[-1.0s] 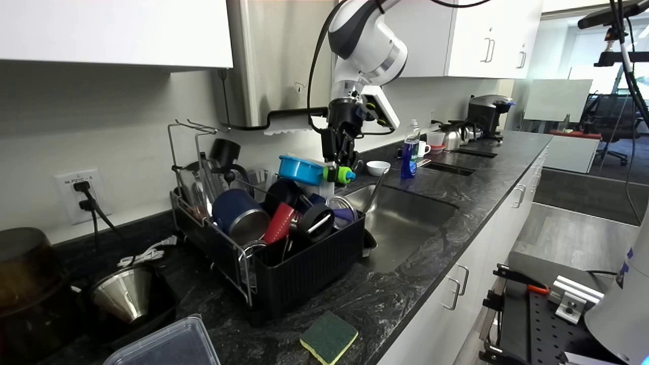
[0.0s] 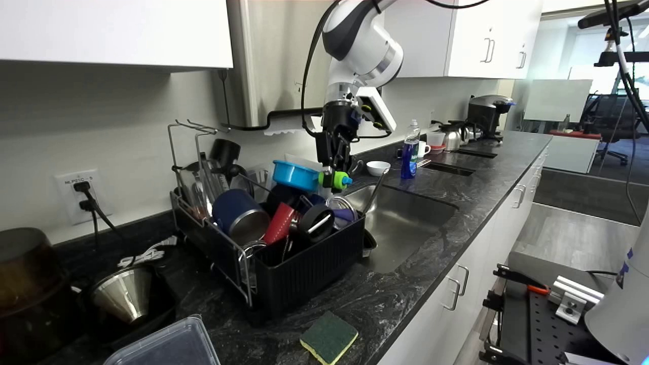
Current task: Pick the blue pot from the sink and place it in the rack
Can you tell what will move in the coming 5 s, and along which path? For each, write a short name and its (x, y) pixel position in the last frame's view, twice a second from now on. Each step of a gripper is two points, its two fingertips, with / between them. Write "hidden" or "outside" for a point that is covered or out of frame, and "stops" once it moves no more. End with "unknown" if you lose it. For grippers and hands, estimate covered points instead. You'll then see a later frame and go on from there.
blue pot with green handle: (306, 176) (306, 183) (306, 189) (307, 191) stops
gripper: (336, 193)/(329, 189) (334, 198)/(328, 194) (339, 205)/(332, 201) (339, 206)/(333, 202) (343, 207)/(329, 197) (340, 200)/(325, 187) (341, 172)/(330, 160) (355, 135)/(353, 130) (380, 110)/(379, 114) (398, 98)/(391, 107) (416, 96)/(405, 106)

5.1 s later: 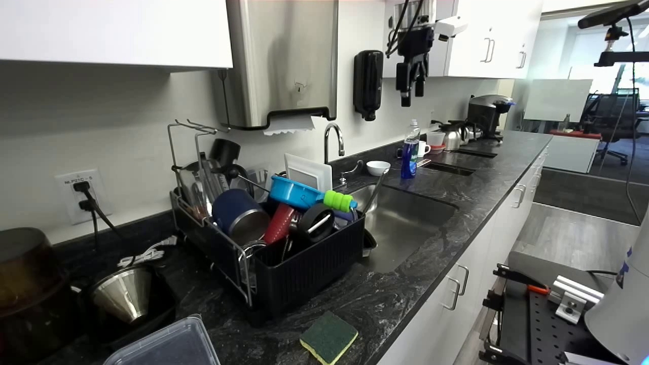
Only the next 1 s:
gripper: (418, 96)/(406, 106) (436, 119)/(431, 131) (436, 118)/(433, 130)

